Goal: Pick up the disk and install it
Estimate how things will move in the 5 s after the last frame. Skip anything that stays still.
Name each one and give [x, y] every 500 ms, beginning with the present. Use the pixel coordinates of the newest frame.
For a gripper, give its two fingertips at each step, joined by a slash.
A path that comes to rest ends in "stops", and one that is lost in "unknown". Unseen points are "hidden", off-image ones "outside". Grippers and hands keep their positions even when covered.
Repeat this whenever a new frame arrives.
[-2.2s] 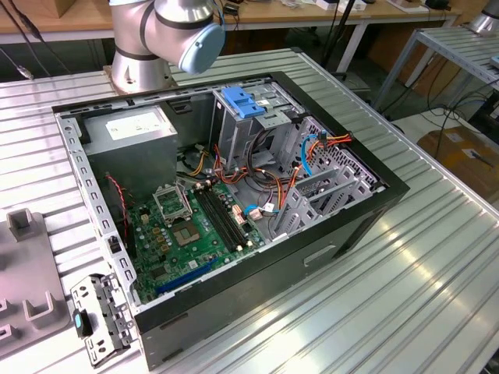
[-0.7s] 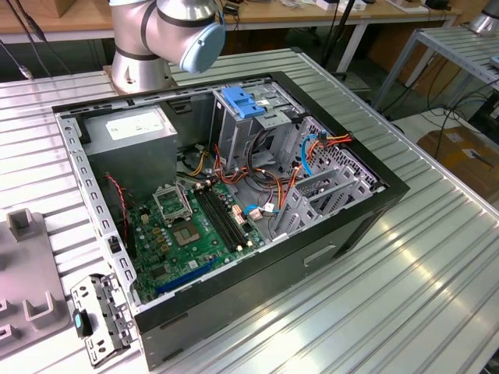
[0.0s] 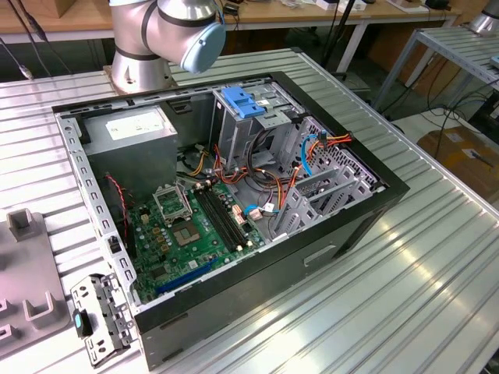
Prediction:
hard disk in blue caddy: hidden hidden hidden [2, 101] [4, 93] [7, 79] [12, 69] [19, 67] [26, 65] [37, 65] [48, 64]
gripper: outside outside outside outside outside outside outside outside outside outside [1, 38]/[5, 53]

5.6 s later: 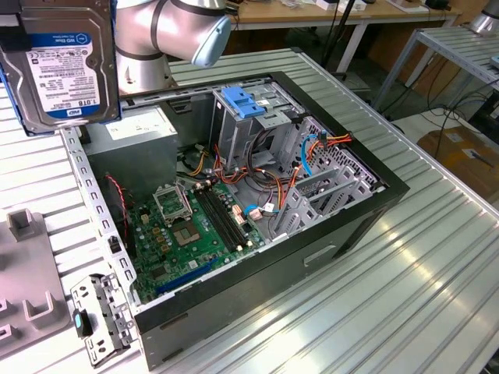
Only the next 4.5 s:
hard disk in blue caddy: [61, 63] [68, 65] [80, 67] [94, 69] [110, 68] [126, 67] [143, 67] [157, 67] [165, 67] [166, 67]
gripper: [16, 39]/[20, 54] [28, 42]/[33, 57] [38, 46]/[44, 61] [56, 47]/[63, 62] [78, 47]/[86, 61] [94, 47]/[102, 61] [112, 48]/[121, 62] [126, 48]/[135, 62] [131, 48]/[140, 62] [134, 48]/[143, 61]

